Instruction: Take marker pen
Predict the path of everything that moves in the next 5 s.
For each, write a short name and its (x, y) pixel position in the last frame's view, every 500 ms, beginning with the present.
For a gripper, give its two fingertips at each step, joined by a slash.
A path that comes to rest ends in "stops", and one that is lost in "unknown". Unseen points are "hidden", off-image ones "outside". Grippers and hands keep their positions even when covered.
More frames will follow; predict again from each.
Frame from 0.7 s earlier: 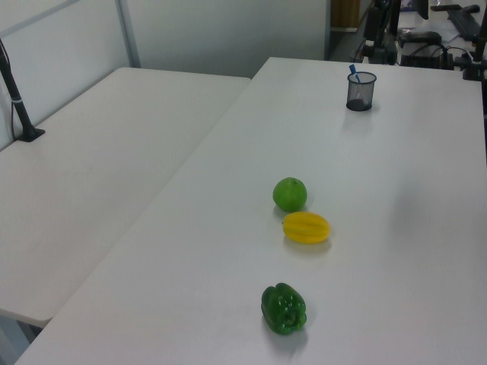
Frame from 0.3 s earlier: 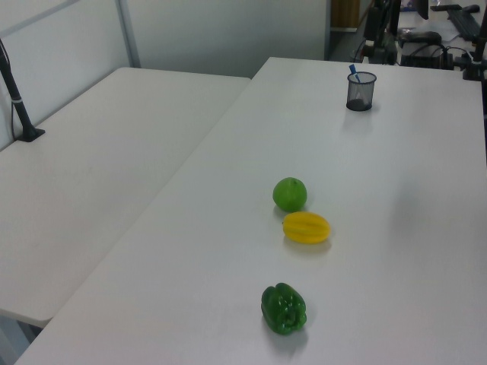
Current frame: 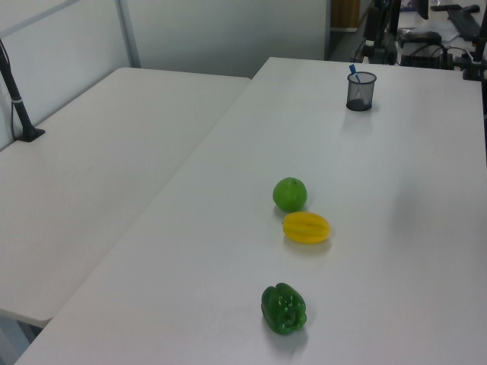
blue and white marker pen: (359, 85) (359, 85) (359, 85) (359, 85) (359, 85) (359, 85) (359, 85) (360, 85) (360, 76) (365, 50) (376, 32)
gripper: (375, 45)/(367, 56) (380, 36)/(369, 46) (377, 4)/(361, 13) (373, 13)/(353, 22) (368, 33)/(346, 41) (365, 54)/(344, 63) (358, 66)/(345, 71) (354, 67)/(350, 69) (353, 65)/(350, 67) (357, 25)/(353, 27) (369, 3)/(365, 4)

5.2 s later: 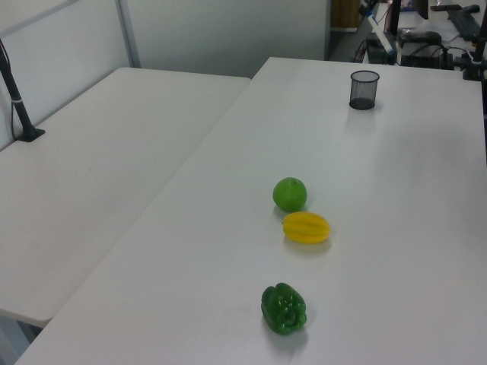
blue and white marker pen: (379, 33) (379, 78) (371, 125) (359, 160) (350, 185) (349, 190) (349, 193) (348, 197) stops
gripper: (366, 11)/(362, 12) (355, 63)/(352, 64) (346, 121)/(344, 123) (334, 154)/(334, 157) (324, 179)/(323, 182) (323, 186)/(322, 189) (325, 181)/(320, 193) (328, 166)/(321, 182) (357, 103)/(350, 117) (403, 48)/(388, 61) (410, 23)/(393, 33)

